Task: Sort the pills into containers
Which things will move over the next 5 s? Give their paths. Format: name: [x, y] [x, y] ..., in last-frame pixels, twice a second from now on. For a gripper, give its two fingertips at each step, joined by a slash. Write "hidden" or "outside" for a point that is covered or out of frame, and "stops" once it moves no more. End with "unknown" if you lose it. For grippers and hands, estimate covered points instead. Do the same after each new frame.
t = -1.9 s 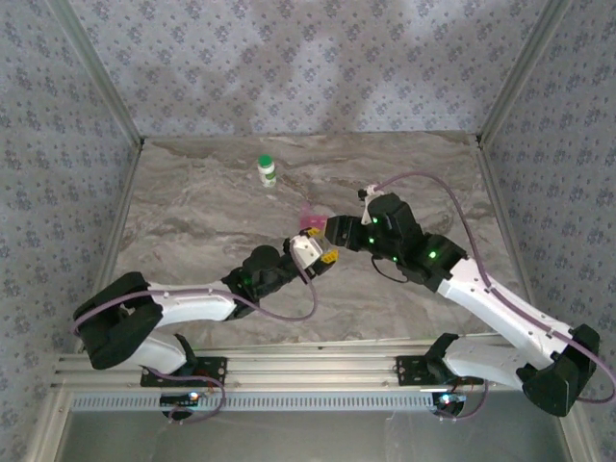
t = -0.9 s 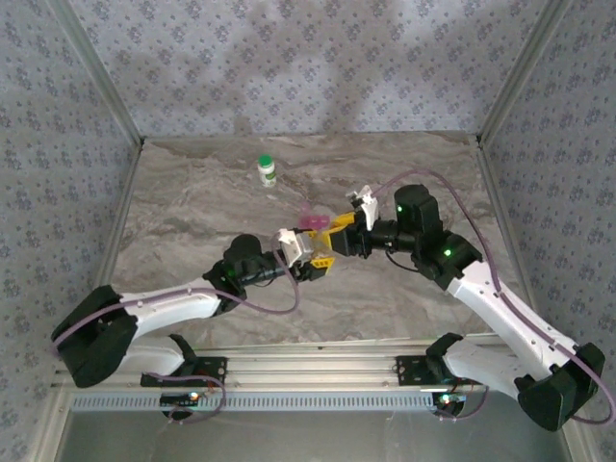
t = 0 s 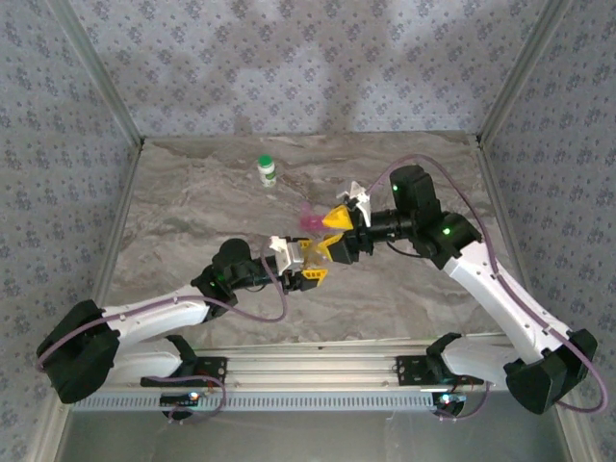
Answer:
clear pill bottle: [312, 255] [306, 242] [303, 236] [302, 237] [297, 252] [295, 256] [292, 255] [291, 248] [294, 244] stops
gold bottle lid: [322, 249] [314, 235] [311, 229] [310, 228] [308, 244] [306, 250] [303, 249] [300, 242] [302, 237] [304, 236] hidden
robot's left gripper: [322, 251]/[327, 270] [311, 234]/[321, 251] [303, 227]/[316, 242] [303, 226]/[315, 240] [305, 244]/[313, 262] [304, 253]/[310, 272] [298, 250]/[306, 267] [292, 240]/[302, 256] [296, 236]/[308, 251] stops
robot's right gripper: [319, 247]/[324, 225] [315, 212]/[335, 205] [305, 212]/[327, 211] [305, 210]/[316, 210] [303, 238]/[309, 228] [302, 253]/[306, 236] [305, 250]/[316, 229] [309, 234]/[328, 218] [295, 209]/[318, 205] [298, 215]/[317, 213] [298, 221]/[310, 221]

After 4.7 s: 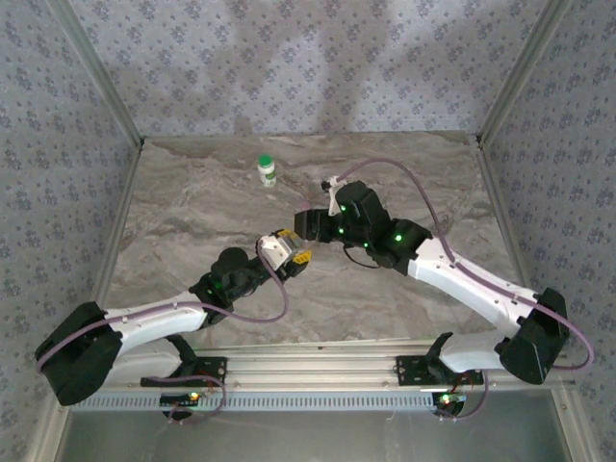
clear pill bottle: [296, 244] [299, 249] [302, 254] [298, 247] [296, 238] [296, 233] [296, 229] [295, 225] [294, 222] [292, 219] [291, 217]
robot's left gripper: [297, 235]/[309, 250] [298, 237]/[309, 252] [307, 245]/[316, 262] [300, 242]/[311, 259] [285, 241]/[297, 254] [277, 231]/[289, 243] [281, 229]/[292, 240] [283, 220]/[293, 232] [278, 221]/[287, 233] stops
robot's right gripper: [297, 220]/[315, 219] [298, 222]/[310, 221] [312, 221]/[319, 215] [326, 219]/[334, 210] [349, 235]/[359, 229] [356, 242]/[366, 238] [353, 243]/[364, 239] [353, 242]/[364, 238] [353, 244]/[363, 239] stops

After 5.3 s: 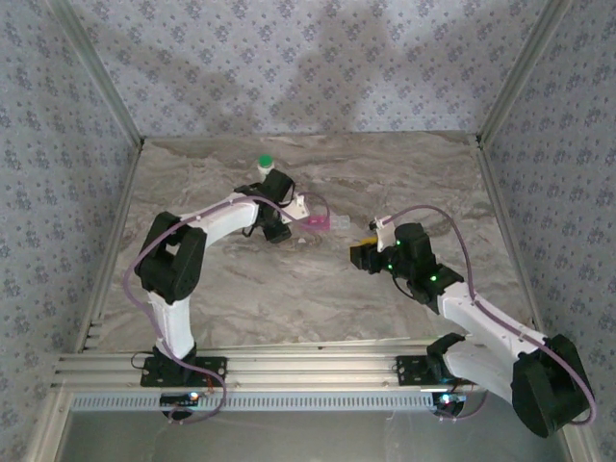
robot's left gripper: [276, 220]/[282, 234] [276, 219]/[281, 234] [277, 219]/[281, 233] [277, 218]/[280, 233] [277, 216]/[279, 231] [277, 216]/[279, 231] [274, 218]/[278, 233] [271, 219]/[277, 234] [267, 221]/[275, 235] [282, 224]/[295, 239] [293, 221]/[307, 236]
robot's right gripper: [350, 248]/[360, 244] [350, 249]/[360, 245] [349, 249]/[359, 245] [349, 249]/[359, 245] [349, 249]/[359, 245] [349, 248]/[359, 244] [349, 250]/[358, 246] [348, 251]/[358, 247] [347, 251]/[357, 247] [338, 237]/[347, 233] [322, 215]/[329, 207]

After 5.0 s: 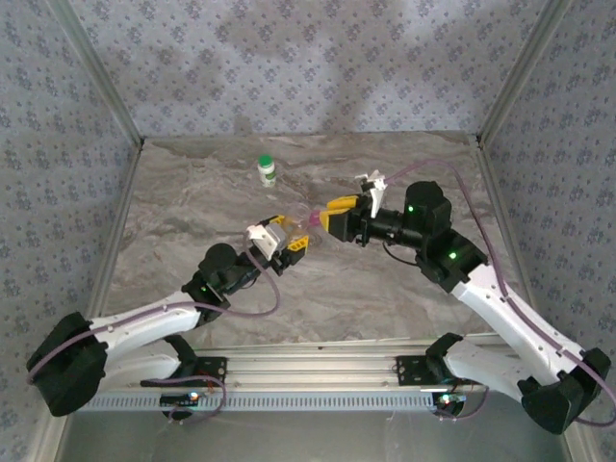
clear pill bottle: [295, 224] [306, 235] [310, 238] [314, 241] [318, 243] [319, 241] [322, 241] [322, 245] [315, 255] stops
robot's left gripper: [294, 221]/[307, 236] [308, 229]/[320, 244] [316, 232]/[327, 248] [319, 236]/[329, 253] [323, 238]/[333, 255] [325, 236]/[334, 253] [329, 236]/[339, 253] [330, 241]/[340, 258] [320, 252]/[329, 269] [316, 248]/[326, 265] [316, 242]/[327, 259]
robot's right gripper: [321, 215]/[328, 207] [312, 210]/[320, 203] [314, 215]/[321, 207] [310, 220]/[316, 212] [317, 222]/[322, 213] [323, 224]/[329, 215] [324, 219]/[330, 210] [320, 227]/[326, 216] [314, 245]/[318, 233] [316, 232]/[324, 230] [318, 228]/[328, 229]

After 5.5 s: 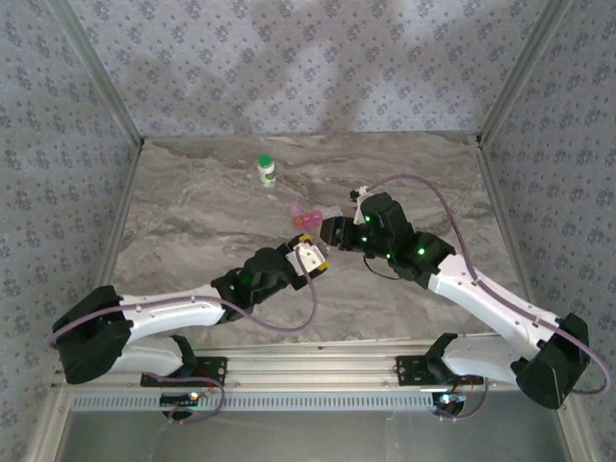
clear pill bottle: [317, 248] [318, 248] [317, 247] [313, 250] [314, 252] [314, 253] [313, 252] [317, 251] [318, 249] [315, 250] [312, 265]
gold bottle lid: hidden hidden hidden hidden hidden hidden hidden [328, 244] [329, 243] [324, 244] [323, 261]
robot's left gripper: [315, 241]/[326, 257] [318, 239]/[329, 255] [319, 238]/[331, 254] [311, 244]/[322, 260] [313, 244]/[324, 261] [316, 245]/[327, 262] [317, 251]/[324, 270] [322, 259]/[326, 279] [325, 252]/[330, 273] [319, 246]/[325, 268] [315, 264]/[318, 286]
robot's right gripper: [321, 229]/[332, 230] [324, 225]/[334, 228] [323, 225]/[334, 227] [313, 232]/[324, 233] [316, 233]/[327, 232] [316, 234]/[326, 232] [306, 245]/[312, 236] [307, 260]/[312, 244] [313, 267]/[320, 243] [335, 274]/[344, 237] [332, 269]/[327, 238]

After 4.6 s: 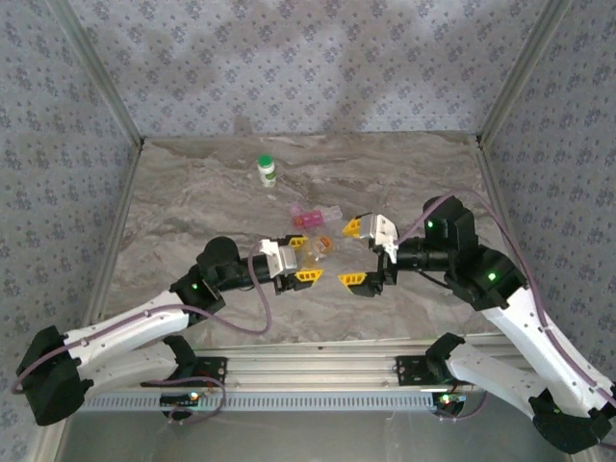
clear pill bottle: [314, 250] [312, 267] [311, 271] [311, 269] [309, 252] [315, 241] [314, 244] [312, 247] [312, 248] [310, 249] [308, 240]
gold bottle lid: [323, 244] [323, 263] [324, 267] [324, 265] [320, 245] [326, 235] [326, 237] [323, 241] [323, 242] [322, 243] [319, 234]
robot's left gripper: [317, 248]/[322, 269] [316, 266]/[318, 288] [316, 267]/[317, 289] [316, 268]/[317, 289] [308, 249]/[313, 268] [315, 235]/[322, 254] [310, 235]/[318, 253] [312, 244]/[317, 263] [312, 246]/[317, 264] [307, 248]/[312, 266] [307, 237]/[315, 254]
robot's right gripper: [339, 276]/[344, 236] [329, 272]/[324, 241] [326, 282]/[317, 256] [320, 279]/[316, 263] [312, 249]/[318, 239] [324, 206]/[337, 205] [336, 216]/[350, 193] [326, 252]/[322, 221] [321, 256]/[317, 238] [315, 254]/[319, 242] [318, 230]/[327, 230]

